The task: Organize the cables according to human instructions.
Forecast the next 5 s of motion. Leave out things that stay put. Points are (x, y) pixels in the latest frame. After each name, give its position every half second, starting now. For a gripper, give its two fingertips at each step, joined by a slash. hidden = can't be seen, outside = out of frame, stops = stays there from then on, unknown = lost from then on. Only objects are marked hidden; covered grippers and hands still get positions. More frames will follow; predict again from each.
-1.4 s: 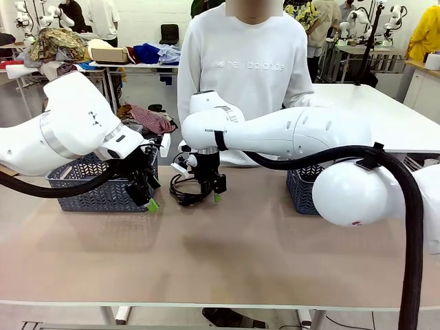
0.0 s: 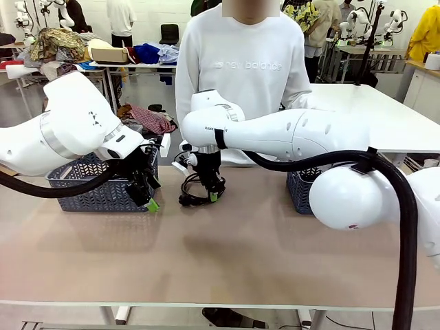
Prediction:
coiled black cable: (202, 190) (212, 173) (223, 157) (234, 140) (256, 135) (275, 131) (283, 137) (290, 143) (302, 145) (317, 147) (329, 151)
robot's right gripper: (211, 200)/(213, 201) (211, 192)/(213, 194) (219, 169)/(220, 171) (241, 148)/(242, 150) (267, 135)/(268, 136) (283, 142)/(284, 143) (299, 154)/(299, 156) (298, 155)/(298, 157) (302, 155)/(302, 157) (320, 157)/(320, 159) (333, 160)/(333, 161)

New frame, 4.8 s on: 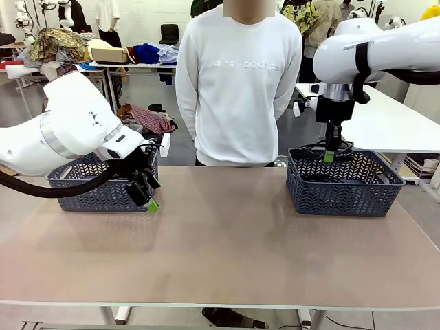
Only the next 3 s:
coiled black cable: (324, 150) (332, 152) (334, 153) (333, 165) (331, 184) (330, 188) (330, 188)
robot's right gripper: (328, 160)/(328, 162) (336, 161)/(337, 163) (339, 162)/(339, 164) (338, 163)/(338, 167) (339, 157)/(340, 167) stops

